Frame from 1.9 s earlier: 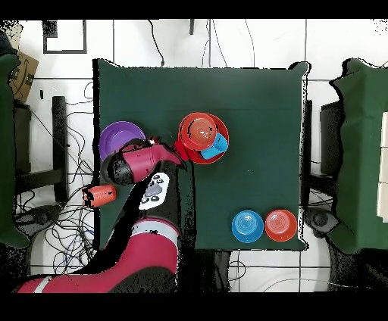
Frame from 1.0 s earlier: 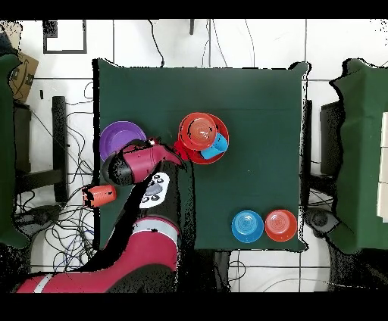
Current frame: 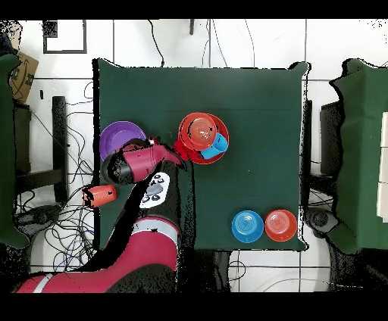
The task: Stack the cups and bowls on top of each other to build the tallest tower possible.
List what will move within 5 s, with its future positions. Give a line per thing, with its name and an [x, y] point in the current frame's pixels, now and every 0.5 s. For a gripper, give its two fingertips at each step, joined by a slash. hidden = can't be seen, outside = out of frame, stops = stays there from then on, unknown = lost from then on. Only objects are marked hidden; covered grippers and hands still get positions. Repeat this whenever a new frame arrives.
purple bowl: [123, 144] [123, 143] [123, 142] [124, 141] [124, 141] [124, 141] [122, 141] [122, 140] [122, 147] [120, 153] [116, 160]
gripper: [145, 139]/[156, 136] [145, 140]/[156, 138] [144, 143]/[155, 141] [144, 144]/[151, 143] [145, 142]/[148, 141] [145, 142]/[148, 141] [143, 140]/[146, 139] [142, 138]/[143, 138] [140, 140]/[140, 140] [139, 147]/[139, 147] [136, 154]/[136, 154]

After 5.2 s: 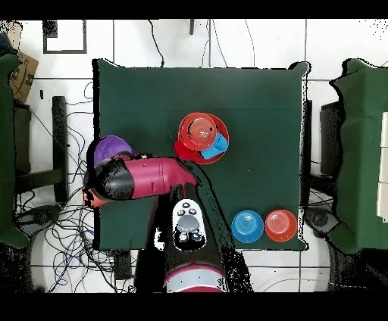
purple bowl: [115, 162] [115, 164] [118, 161] [123, 165] [134, 164] [147, 159] [151, 149] [158, 147] [164, 146] [168, 147] [175, 148]
gripper: [135, 156]/[135, 156] [138, 157]/[138, 157] [144, 153]/[144, 153] [149, 156]/[149, 156] [162, 155]/[162, 155] [175, 149]/[175, 149] [182, 139]/[182, 139] [190, 136]/[190, 136] [193, 135]/[193, 135] [197, 136]/[197, 136] [203, 135]/[203, 135]

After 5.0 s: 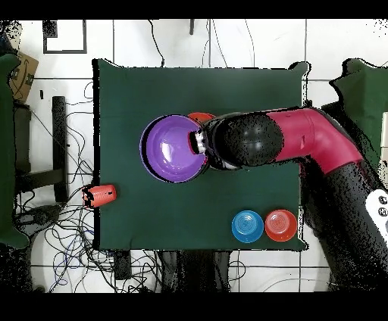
purple bowl: [175, 148] [180, 146] [183, 142] [186, 140] [190, 140] [196, 136] [198, 132] [198, 131] [198, 130] stops
gripper: [203, 135]/[203, 135] [207, 132]/[207, 132] [209, 128]/[209, 128] [212, 127]/[212, 127] [216, 123]/[216, 123] [221, 119]/[221, 119] [223, 115]/[223, 115] [223, 115]/[223, 115] [223, 113]/[223, 113] [225, 111]/[225, 111] [225, 111]/[225, 111]

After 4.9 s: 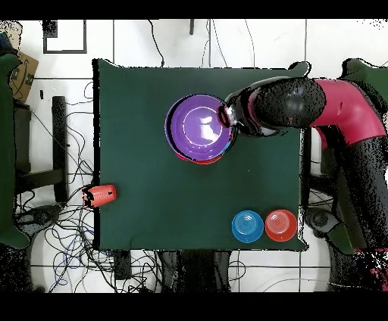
purple bowl: [199, 128] [198, 127] [196, 123] [194, 122] [195, 120] [198, 120] stops
gripper: [225, 111]/[225, 111] [223, 110]/[223, 110] [220, 107]/[220, 107] [218, 105]/[218, 105] [220, 104]/[220, 104] [223, 103]/[223, 103] stops

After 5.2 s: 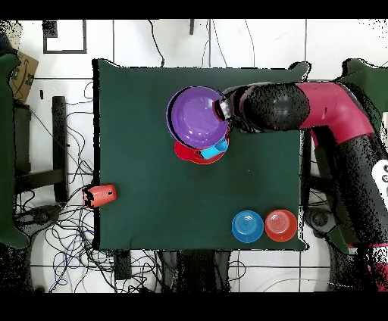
purple bowl: [198, 117] [197, 118] [198, 119] [199, 118] [199, 119] [199, 120] [198, 121] [198, 122] [198, 125] stops
gripper: [223, 101]/[223, 101] [221, 101]/[221, 101] [222, 102]/[222, 102] [222, 101]/[222, 101] [223, 102]/[223, 102] [222, 103]/[222, 103] [221, 104]/[221, 104] [221, 106]/[221, 106] [220, 108]/[220, 108] [221, 110]/[221, 110] [221, 112]/[221, 112]

